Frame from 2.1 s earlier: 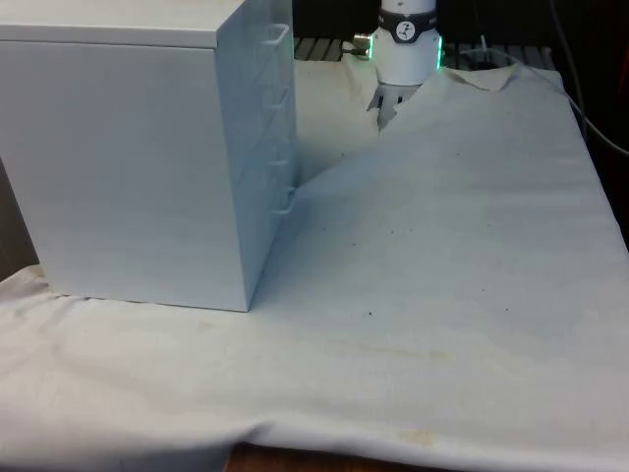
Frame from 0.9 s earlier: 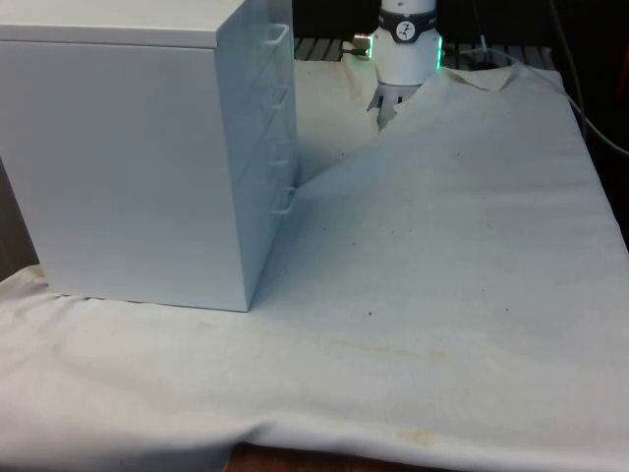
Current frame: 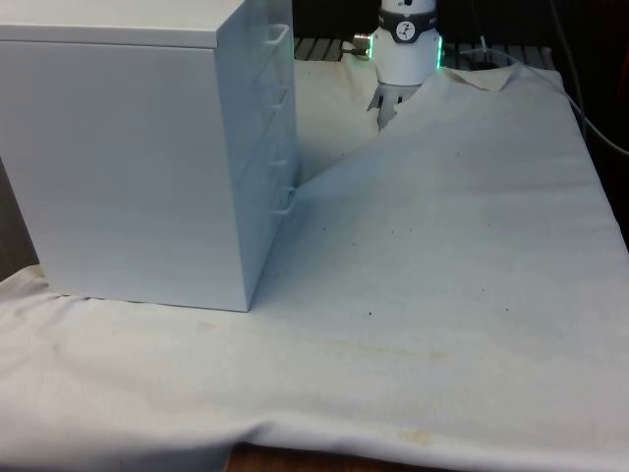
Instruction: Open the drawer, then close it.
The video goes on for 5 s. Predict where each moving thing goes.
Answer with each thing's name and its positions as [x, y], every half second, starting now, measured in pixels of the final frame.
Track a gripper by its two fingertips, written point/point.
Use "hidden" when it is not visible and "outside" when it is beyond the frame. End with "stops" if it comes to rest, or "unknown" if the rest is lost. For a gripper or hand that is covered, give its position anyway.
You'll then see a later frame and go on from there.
white drawer with handle: [171, 41] [171, 41] [171, 41] [171, 41] [171, 41] [171, 41] [171, 41] [171, 41] [195, 39] [229, 35] [267, 38]
black robot gripper: [400, 2]/[329, 0] [402, 18]/[330, 0] [389, 47]/[318, 3] [374, 63]/[303, 18] [351, 67]/[282, 23] [340, 70]/[279, 29] [330, 73]/[277, 34] [319, 76]/[274, 40] [313, 58]/[300, 41] [337, 49]/[333, 37] [373, 52]/[368, 42]

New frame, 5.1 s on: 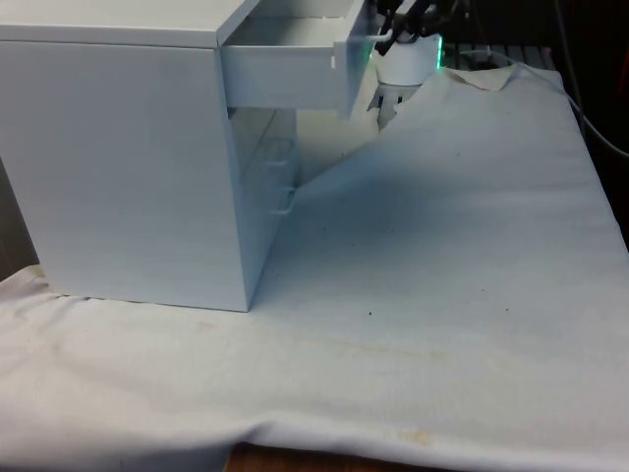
white drawer with handle: [274, 38] [303, 40] [315, 42] [316, 49] [311, 67] [310, 76] stops
black robot gripper: [380, 53]/[375, 43] [409, 55]/[404, 45] [421, 55]/[416, 45] [436, 62]/[411, 38] [462, 71]/[409, 27] [480, 80]/[419, 28] [493, 96]/[433, 43] [491, 106]/[448, 70] [459, 98]/[450, 89] [430, 94]/[425, 88] [417, 92]/[412, 86]

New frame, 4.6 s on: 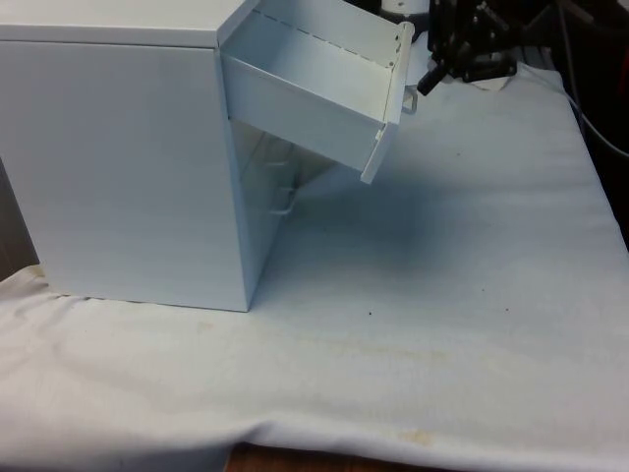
white drawer with handle: [310, 77] [310, 77] [307, 74] [298, 68] [278, 58] [254, 51] [227, 46] [202, 43] [189, 42] [176, 42] [171, 41]
black robot gripper: [425, 93]/[420, 88] [415, 91]/[410, 86] [409, 84]/[404, 78] [398, 72]/[394, 65] [377, 54]/[372, 48] [353, 41]/[348, 35] [326, 30]/[322, 23] [303, 26]/[298, 19] [301, 29]/[296, 22] [300, 31]/[295, 25] [320, 40]/[315, 34]

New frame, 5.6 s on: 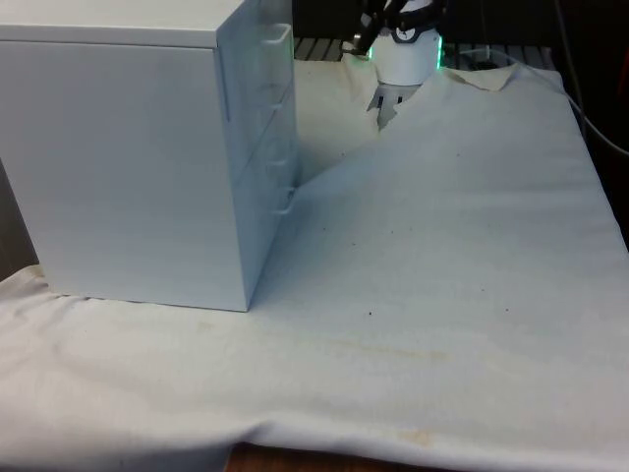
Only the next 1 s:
black robot gripper: [361, 54]/[356, 49] [382, 57]/[376, 53] [402, 65]/[359, 41]

